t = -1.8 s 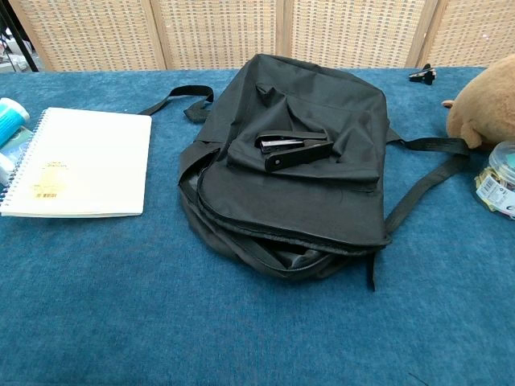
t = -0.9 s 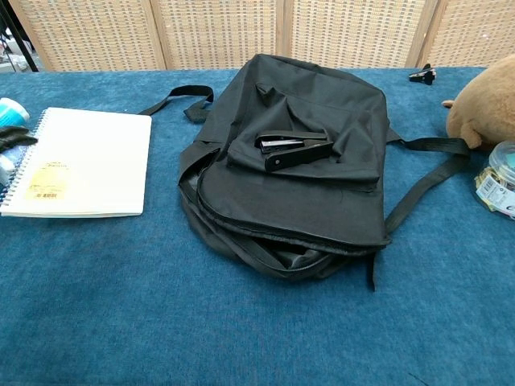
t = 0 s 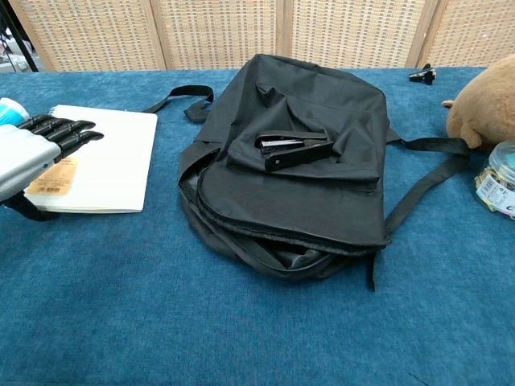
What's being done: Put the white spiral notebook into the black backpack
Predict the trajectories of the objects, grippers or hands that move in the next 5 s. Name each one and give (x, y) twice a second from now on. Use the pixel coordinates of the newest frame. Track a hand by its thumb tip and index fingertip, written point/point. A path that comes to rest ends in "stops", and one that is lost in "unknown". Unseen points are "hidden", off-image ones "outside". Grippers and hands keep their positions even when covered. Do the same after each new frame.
white spiral notebook: (89, 159) (90, 143) (80, 111) (75, 83) (73, 76) (70, 76) (67, 75) (65, 77) (64, 79) stops
left robot hand: (60, 213)/(104, 136) (52, 172)/(74, 142) (44, 111)/(56, 94) (39, 61)/(49, 38) (33, 47)/(43, 22) (28, 46)/(37, 20) (23, 43)/(31, 18) (19, 47)/(27, 21) (14, 50)/(22, 23) (6, 48)/(14, 16) (0, 32)/(0, 0)
right robot hand: outside outside (513, 173)/(462, 98) (438, 213)/(388, 139) (342, 252)/(311, 177) (296, 259)/(280, 188) (294, 251)/(275, 191) (323, 249)/(306, 204) (323, 216)/(309, 182) (306, 158)/(295, 117) (315, 102)/(306, 64)

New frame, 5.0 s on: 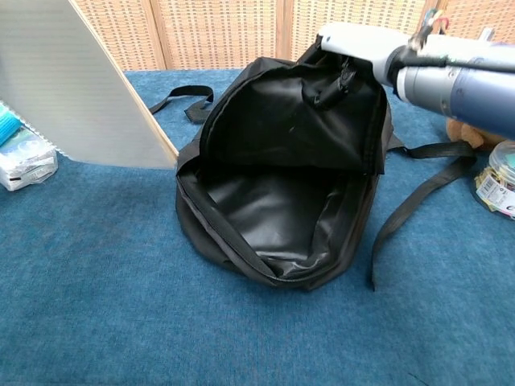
white spiral notebook: (64, 82) (105, 83) (182, 106) (241, 134) (234, 175) (239, 185) (259, 194) (274, 179) (280, 167) (277, 158) (276, 153)
black backpack: (284, 167) (285, 165) (287, 164) (289, 162) stops
left robot hand: (0, 32)/(0, 0) (6, 0)/(20, 0) (108, 44)/(120, 24) (189, 91)/(201, 56) (188, 142)/(205, 116) (188, 164)/(207, 152) (211, 185)/(229, 182) (237, 183)/(253, 183) (249, 179)/(265, 179) (253, 173)/(268, 168) (253, 169)/(268, 162)
right robot hand: (315, 102)/(306, 64) (323, 88)/(311, 53) (336, 84)/(323, 51) (347, 81)/(333, 50) (351, 79)/(338, 48) (353, 76)/(339, 45) (351, 75)/(338, 44) (353, 74)/(339, 43) (360, 75)/(343, 45) (364, 81)/(344, 50) (368, 82)/(347, 51)

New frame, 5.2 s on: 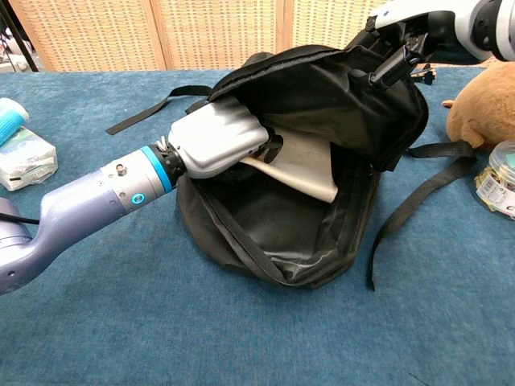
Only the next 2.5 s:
white spiral notebook: (276, 153) (274, 158) (272, 162) (272, 163) hidden hidden
black backpack: (293, 161) (295, 161) (298, 163) (296, 167) (291, 171) (289, 172)
left robot hand: (253, 169)/(268, 162) (237, 195)/(282, 151) (197, 166)/(245, 99) (145, 118)/(150, 55) (81, 91)/(63, 26) outside
right robot hand: (370, 81)/(348, 51) (375, 82)/(356, 51) (393, 96)/(379, 66) (390, 124)/(373, 92) (389, 191)/(340, 123) outside

